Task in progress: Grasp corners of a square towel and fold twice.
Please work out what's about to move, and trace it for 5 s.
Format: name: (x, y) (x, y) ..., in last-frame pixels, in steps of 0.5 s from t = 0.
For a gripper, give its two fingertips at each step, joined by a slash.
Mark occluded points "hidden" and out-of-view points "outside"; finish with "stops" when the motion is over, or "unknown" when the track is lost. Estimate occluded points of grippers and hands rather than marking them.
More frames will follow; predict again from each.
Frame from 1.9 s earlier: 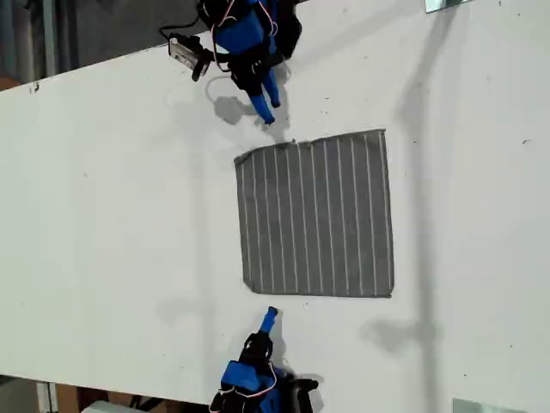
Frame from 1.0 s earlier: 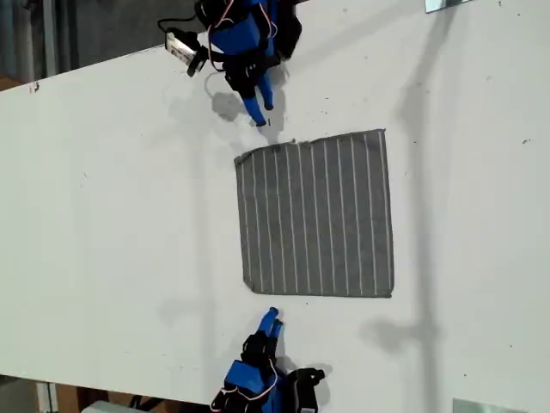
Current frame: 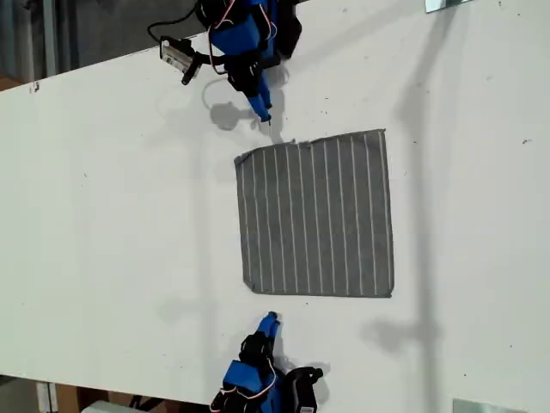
left gripper: (266, 120)/(269, 108) (291, 153)/(294, 148) (366, 124)/(365, 121) (394, 152)/(385, 141) (377, 159)/(372, 153) (360, 155)/(357, 151) stops
right gripper: (273, 313)/(277, 322) (270, 307)/(276, 320) (271, 305)/(276, 320) (269, 304)/(276, 319) (274, 305)/(280, 321) (285, 312)/(289, 332) (340, 282)/(337, 292) (364, 267)/(363, 276) (380, 267)/(377, 275) (397, 265)/(390, 275) (406, 254)/(399, 268)

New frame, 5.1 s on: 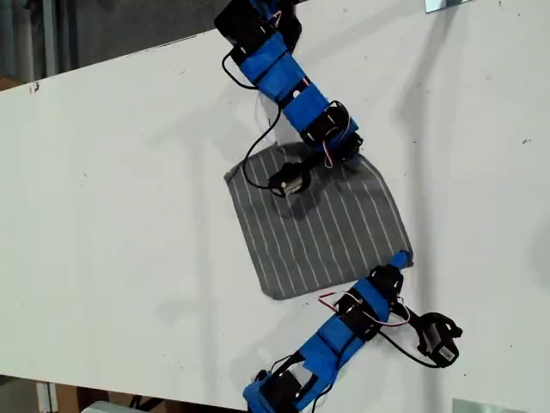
gray striped towel: (317, 217) (316, 218) (309, 221) (301, 224) (296, 225) (289, 225) stops
left gripper: (358, 156)/(356, 152) (359, 157)/(357, 153) (352, 159)/(350, 155) (344, 161)/(343, 157) (327, 157)/(326, 153) (302, 154)/(303, 151) (268, 159)/(271, 155) (275, 160)/(278, 156) (288, 159)/(290, 155) (295, 160)/(297, 156) (301, 158)/(303, 155)
right gripper: (407, 253)/(400, 268) (398, 263)/(399, 269) (381, 271)/(382, 275) (364, 277)/(365, 282) (352, 275)/(353, 279) (333, 273)/(335, 278) (286, 282)/(288, 287) (335, 248)/(332, 259) (370, 252)/(363, 262) (377, 250)/(370, 259) (363, 247)/(363, 255)

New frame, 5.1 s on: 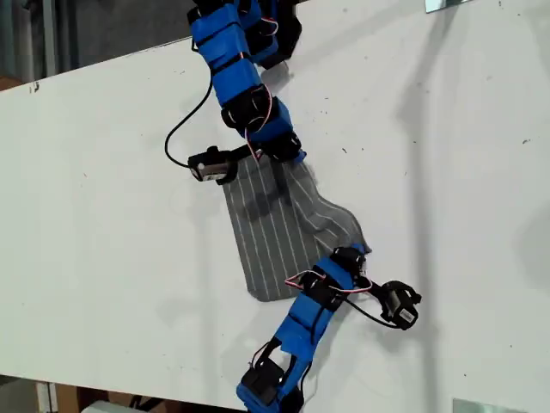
gray striped towel: (291, 228) (290, 227) (288, 225) (277, 223) (266, 221) (265, 221) (262, 223) (254, 223) (260, 223) stops
left gripper: (302, 158)/(303, 155) (303, 159)/(305, 155) (304, 159)/(306, 156) (284, 159)/(286, 156) (252, 166)/(254, 161) (235, 175)/(237, 171) (228, 177)/(230, 173) (216, 176)/(218, 171) (231, 173)/(233, 168) (246, 166)/(247, 161) (261, 168)/(256, 157)
right gripper: (361, 246)/(362, 255) (362, 258)/(363, 262) (352, 275)/(352, 279) (319, 266)/(321, 270) (283, 277)/(285, 281) (263, 280)/(265, 284) (258, 288)/(259, 292) (247, 291)/(249, 296) (255, 293)/(256, 297) (268, 293)/(269, 297) (276, 284)/(275, 300)

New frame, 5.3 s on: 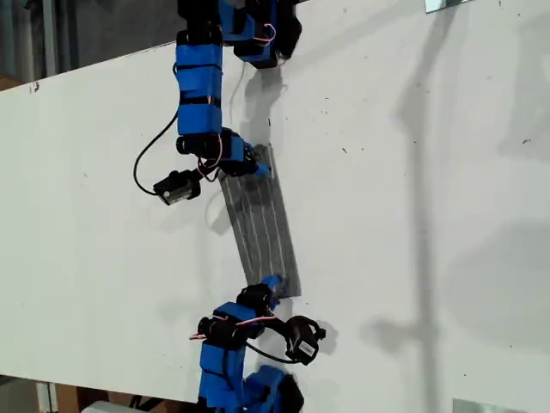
gray striped towel: (262, 222) (262, 222) (262, 222) (262, 220) (258, 210) (251, 192) (244, 175) (241, 183) (238, 204) (243, 231) (248, 244)
left gripper: (269, 170)/(260, 155) (260, 176)/(246, 153) (250, 177)/(235, 147) (252, 168)/(240, 142) (248, 157)/(241, 145) (239, 139)/(233, 129) (229, 122)/(225, 112) (218, 149)/(216, 142) (220, 187)/(219, 180) (229, 215)/(228, 206) (233, 216)/(234, 201)
right gripper: (279, 279)/(278, 302) (276, 274)/(275, 308) (272, 280)/(272, 314) (271, 282)/(273, 316) (272, 285)/(276, 318) (274, 296)/(284, 329) (276, 308)/(291, 339) (283, 309)/(295, 332) (284, 306)/(296, 326) stops

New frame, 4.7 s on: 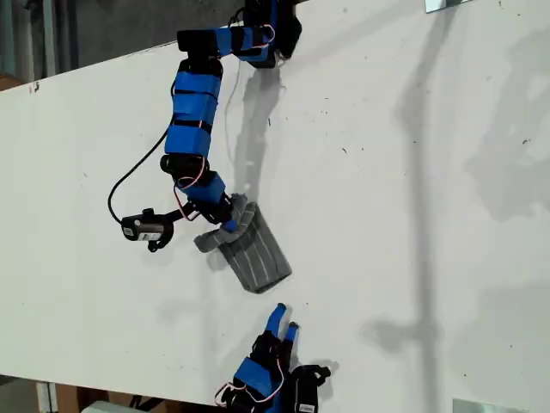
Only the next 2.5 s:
gray striped towel: (246, 244) (251, 245) (255, 246) stops
left gripper: (233, 228)/(233, 217) (234, 206)/(235, 188) (235, 183)/(237, 159) (240, 156)/(245, 131) (247, 129)/(255, 113) (263, 125)/(266, 109)
right gripper: (282, 305)/(294, 324) (282, 305)/(293, 324) (282, 305)/(293, 324) (279, 305)/(289, 324) (274, 304)/(282, 321) (282, 306)/(280, 321)

